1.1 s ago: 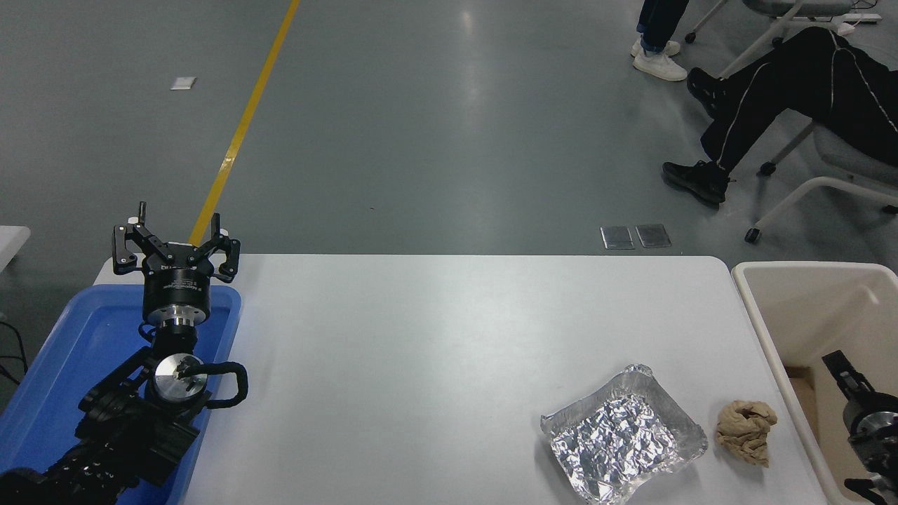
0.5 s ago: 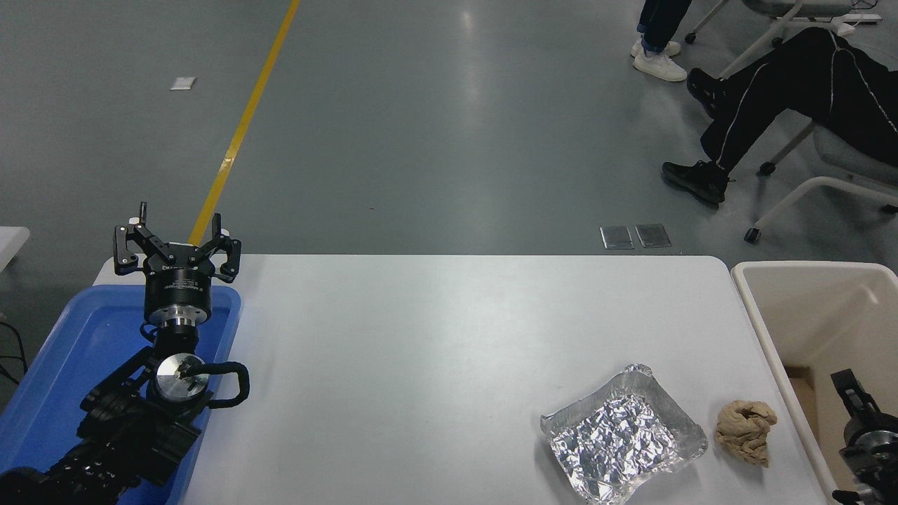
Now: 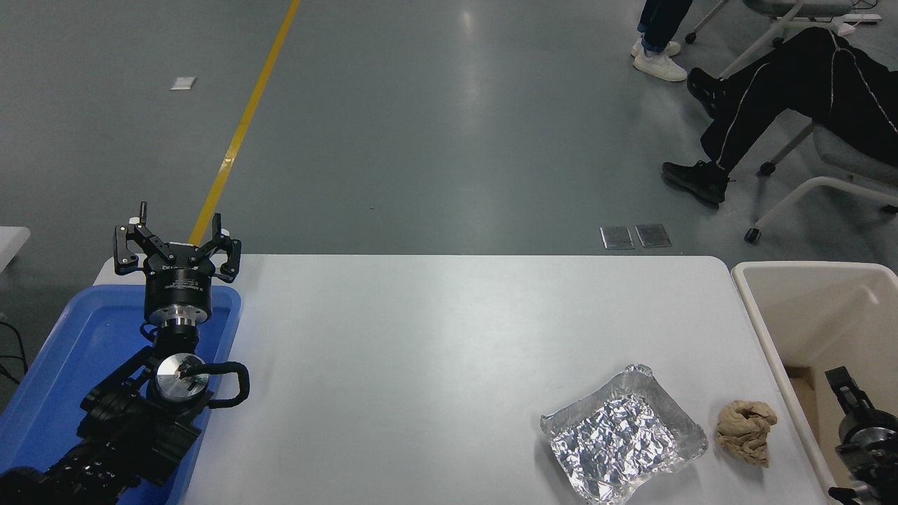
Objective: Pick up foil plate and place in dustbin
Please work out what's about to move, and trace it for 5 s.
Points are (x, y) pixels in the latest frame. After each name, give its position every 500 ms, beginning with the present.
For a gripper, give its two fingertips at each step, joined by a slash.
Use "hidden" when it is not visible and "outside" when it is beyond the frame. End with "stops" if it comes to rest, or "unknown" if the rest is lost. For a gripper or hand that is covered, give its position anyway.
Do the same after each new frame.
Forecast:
crumpled silver foil plate: (623, 436) (623, 436) (623, 436) (623, 436) (623, 436) (623, 436) (623, 436) (623, 436) (623, 436) (629, 433) (641, 428)
robot's right gripper: (841, 379)/(874, 431) (795, 313)/(835, 355) (667, 278)/(723, 293) (656, 321)/(725, 319) (657, 305)/(737, 311) (702, 304)/(780, 325) (694, 356)/(762, 371) (654, 381)/(712, 374) (640, 404)/(692, 389) (674, 398)/(674, 398) (688, 404)/(688, 404)

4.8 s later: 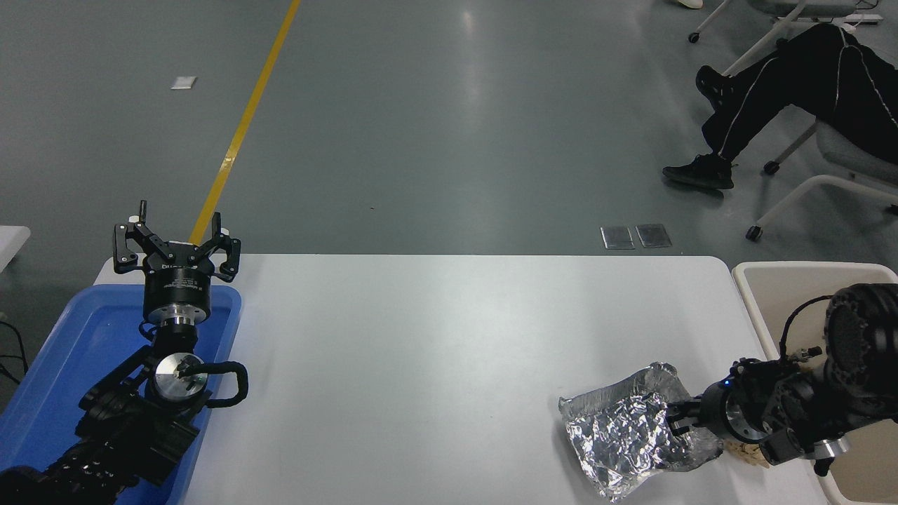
crumpled silver foil plate: (637, 429) (646, 427) (650, 354) (660, 295) (680, 279) (739, 279) (796, 290) (826, 343) hidden hidden hidden
robot's right gripper: (681, 403)/(681, 403) (698, 400)/(698, 400) (713, 354)/(713, 354) (731, 285)/(731, 285) (746, 281)/(746, 281) (808, 294)/(808, 294) (865, 328)/(865, 328) (896, 381)/outside (895, 406)/outside (866, 371)/outside (716, 319)/(767, 346)

